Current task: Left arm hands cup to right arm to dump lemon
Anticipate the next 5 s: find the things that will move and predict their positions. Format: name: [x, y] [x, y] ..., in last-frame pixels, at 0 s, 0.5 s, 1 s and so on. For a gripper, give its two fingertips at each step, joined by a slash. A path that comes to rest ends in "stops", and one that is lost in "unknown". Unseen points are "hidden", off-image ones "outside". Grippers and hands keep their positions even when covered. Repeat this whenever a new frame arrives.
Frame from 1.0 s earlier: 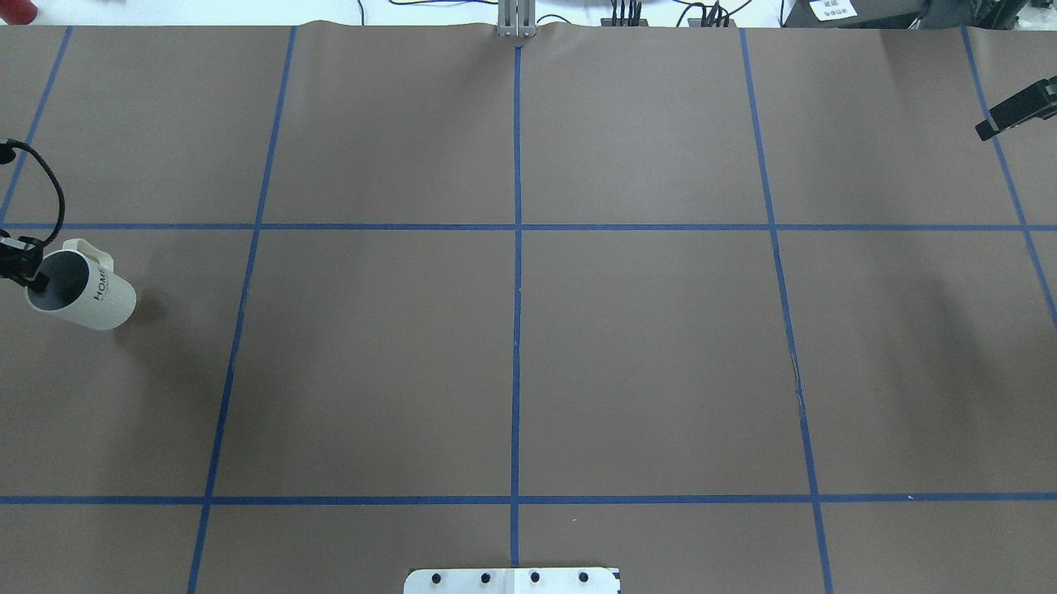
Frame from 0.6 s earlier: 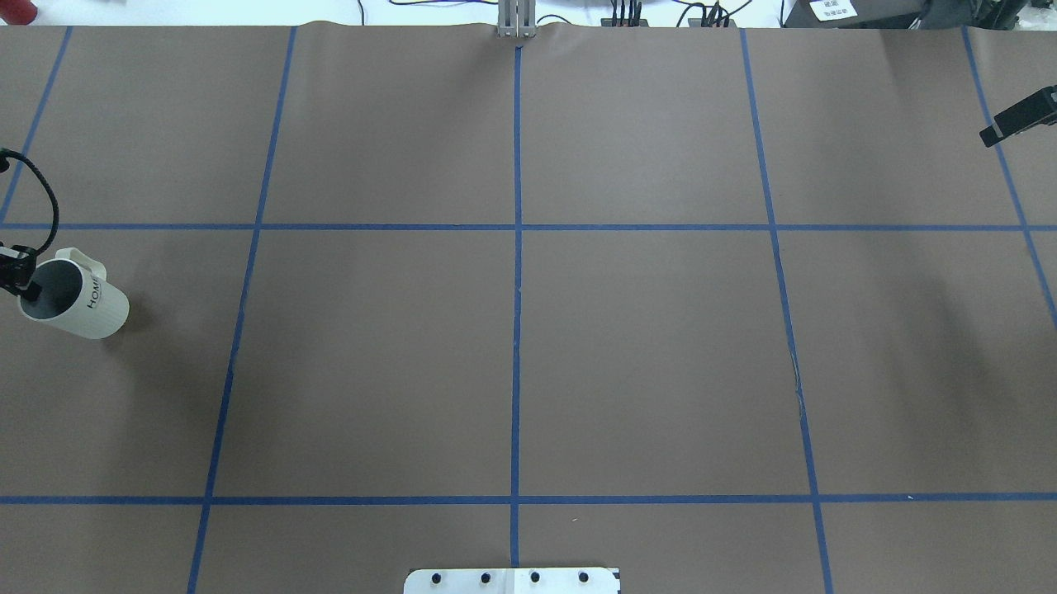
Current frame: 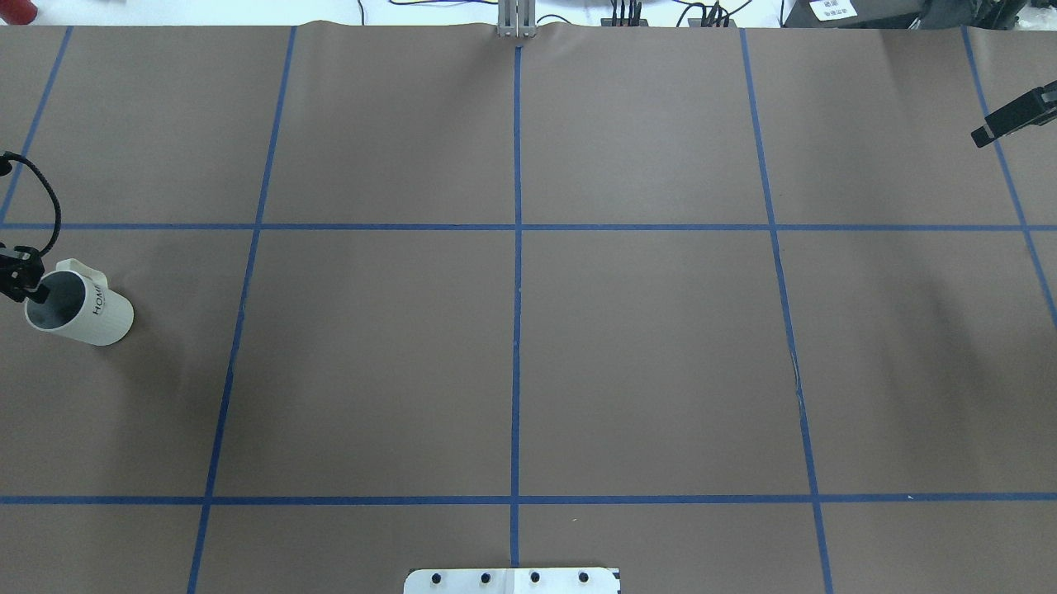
robot's left gripper: [32, 296]/[42, 297] [3, 283]/[65, 287] outside/[10, 240] outside outside outside outside outside outside outside outside
robot's right gripper: [976, 141]/[1031, 121] [972, 147]/[1027, 127] [1009, 141]/outside outside outside outside outside outside outside outside outside

